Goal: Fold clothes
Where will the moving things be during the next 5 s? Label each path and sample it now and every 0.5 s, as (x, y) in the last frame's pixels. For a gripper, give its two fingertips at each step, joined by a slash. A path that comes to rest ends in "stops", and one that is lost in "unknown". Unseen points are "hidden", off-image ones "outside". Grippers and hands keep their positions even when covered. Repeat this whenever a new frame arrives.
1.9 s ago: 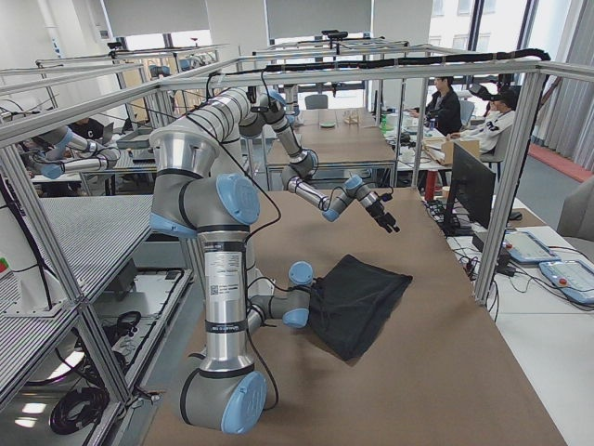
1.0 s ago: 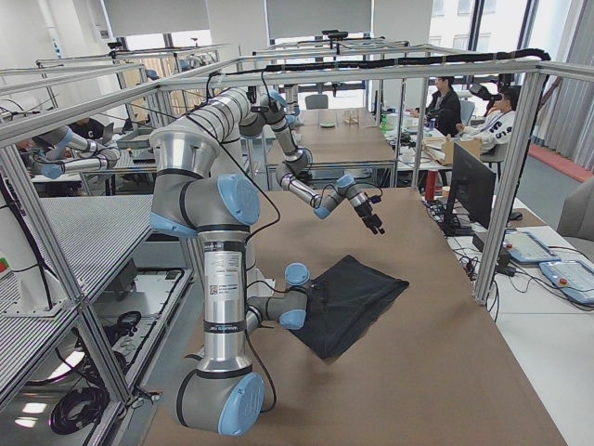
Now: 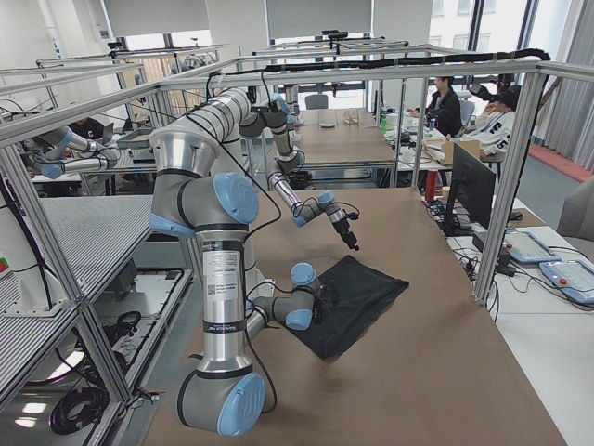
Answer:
black garment: (343, 304) (343, 304) (342, 304) (345, 305) (355, 305) (366, 305) (373, 306) stops
left gripper: (322, 325)/(330, 321) (321, 325)/(329, 321) (320, 324)/(328, 321) (320, 324)/(328, 321) (321, 325)/(328, 321) (321, 325)/(328, 321) (323, 325)/(330, 321) (329, 324)/(336, 321) (335, 323)/(342, 321) (357, 322)/(363, 319) (386, 318)/(391, 315)
right gripper: (351, 249)/(358, 250) (348, 254)/(353, 253) (346, 258)/(349, 256) (352, 259)/(355, 258) (372, 262)/(375, 261) (393, 265)/(396, 263) (409, 265)/(413, 264) (414, 260)/(421, 261) (418, 254)/(429, 258) (413, 248)/(423, 253) (404, 244)/(413, 248)

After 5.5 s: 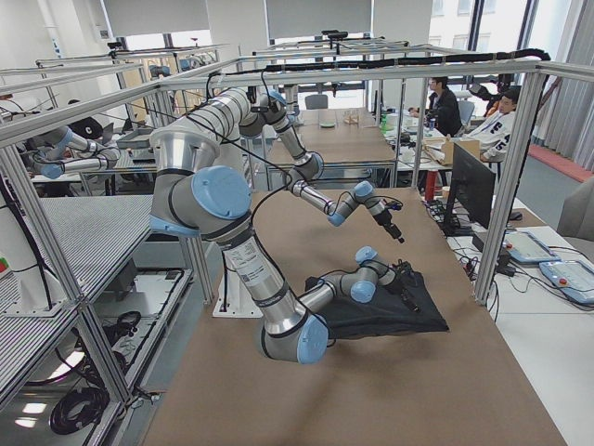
left gripper: (415, 314)/(420, 310) (417, 317)/(422, 314) (419, 319)/(423, 315) (419, 319)/(423, 315) (420, 319)/(424, 315) (421, 319)/(425, 316) (423, 321)/(427, 319) (427, 332)/(430, 329) (420, 330)/(423, 327) (412, 328)/(417, 325) (409, 335)/(413, 333)

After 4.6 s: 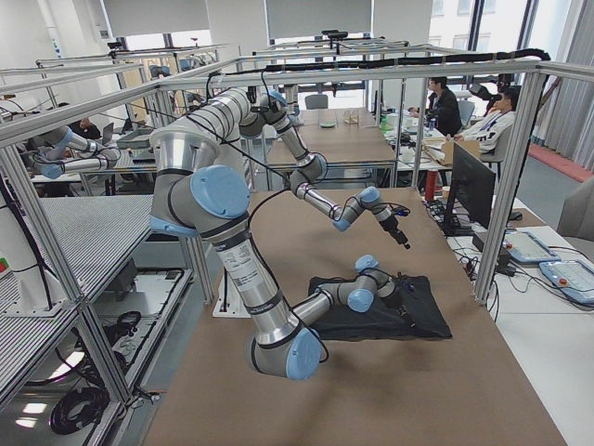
left gripper: (411, 328)/(416, 325) (408, 336)/(412, 333) (405, 344)/(409, 342) (403, 353)/(407, 351) (400, 352)/(404, 350) (398, 346)/(403, 343) (393, 348)/(398, 346) (384, 360)/(389, 357) (377, 363)/(382, 361) (372, 352)/(377, 350) (370, 345)/(375, 343)

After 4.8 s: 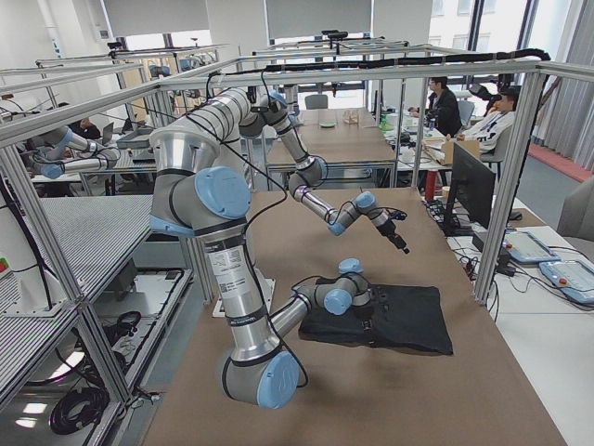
left gripper: (369, 345)/(375, 343) (371, 345)/(376, 344) (373, 347)/(377, 346) (374, 350)/(378, 349) (373, 353)/(377, 352) (370, 350)/(374, 349) (364, 339)/(369, 337) (359, 327)/(364, 326) (347, 324)/(353, 322) (331, 326)/(336, 324) (314, 329)/(320, 327)

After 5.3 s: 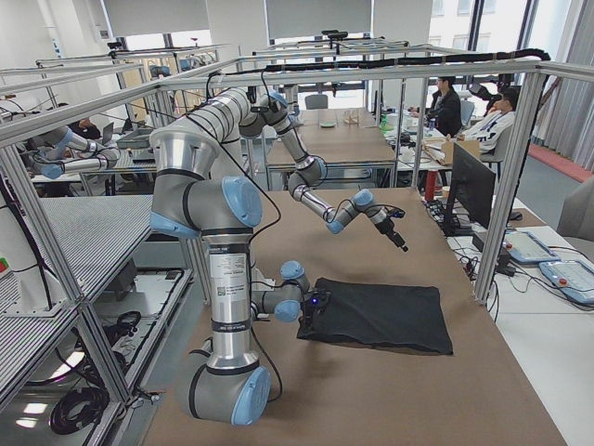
left gripper: (305, 330)/(311, 328) (307, 330)/(312, 328) (308, 331)/(312, 329) (309, 330)/(313, 328) (310, 326)/(313, 324) (310, 323)/(314, 321) (312, 322)/(315, 320) stops
right gripper: (399, 247)/(407, 251) (399, 247)/(407, 251) (399, 247)/(407, 252) (393, 248)/(401, 251) (378, 249)/(386, 250) (361, 252)/(370, 251) (340, 261)/(348, 261) (325, 269)/(332, 269) (322, 272)/(328, 272) (319, 276)/(324, 275) (319, 276)/(323, 275)

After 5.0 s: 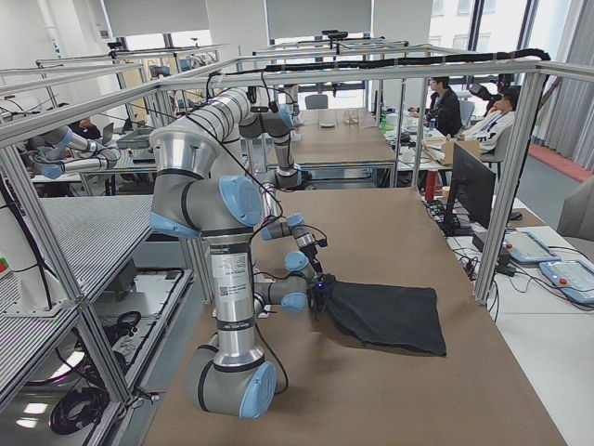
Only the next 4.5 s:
black garment: (381, 315) (379, 313) (366, 311) (350, 309) (355, 311) (362, 313) (368, 315) stops
left gripper: (316, 321)/(319, 319) (316, 320)/(319, 318) (309, 318)/(313, 316) (301, 315)/(304, 313) (318, 315)/(322, 313) (339, 314)/(343, 312) (356, 315)/(360, 312) (361, 317)/(367, 313) (352, 313)/(360, 310) (340, 307)/(349, 307)
right gripper: (319, 276)/(323, 275) (317, 271)/(320, 270) (308, 261)/(311, 260) (298, 250)/(301, 249) (317, 252)/(319, 250) (339, 254)/(342, 253) (357, 257)/(361, 255) (364, 260)/(371, 258) (372, 247)/(381, 245) (380, 230)/(391, 228)

